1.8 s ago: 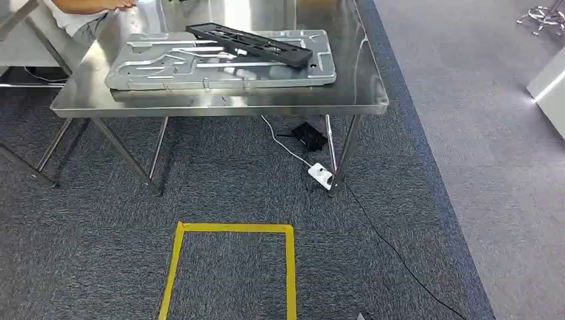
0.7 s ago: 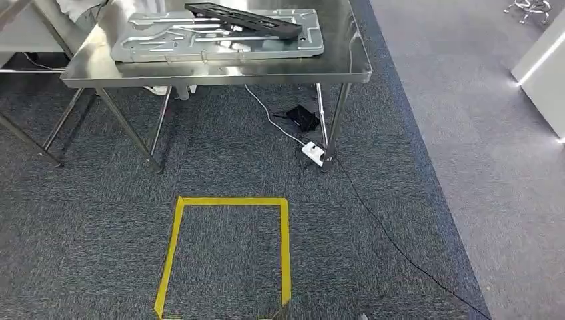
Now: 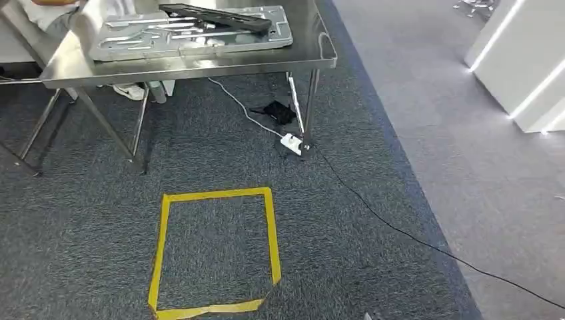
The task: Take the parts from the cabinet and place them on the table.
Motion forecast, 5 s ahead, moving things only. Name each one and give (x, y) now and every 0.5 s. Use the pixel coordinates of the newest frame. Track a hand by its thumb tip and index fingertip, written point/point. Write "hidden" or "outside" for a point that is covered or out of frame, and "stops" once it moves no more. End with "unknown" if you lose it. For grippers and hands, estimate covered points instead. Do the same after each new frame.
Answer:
left hand: outside outside outside outside (561, 51)/(553, 57) (489, 16)/(482, 22) outside outside outside outside outside
right hand: outside outside outside outside outside outside (539, 40)/(547, 53) (484, 12)/(494, 25) (422, 2)/(429, 13) outside outside

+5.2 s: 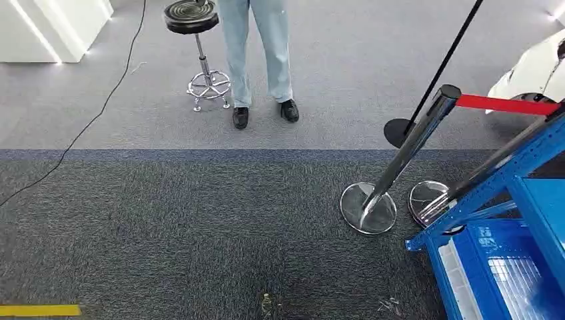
right hand: outside outside (161, 6)/(168, 8) (99, 14)/(109, 18) (30, 30)/(44, 34) outside outside outside outside outside outside

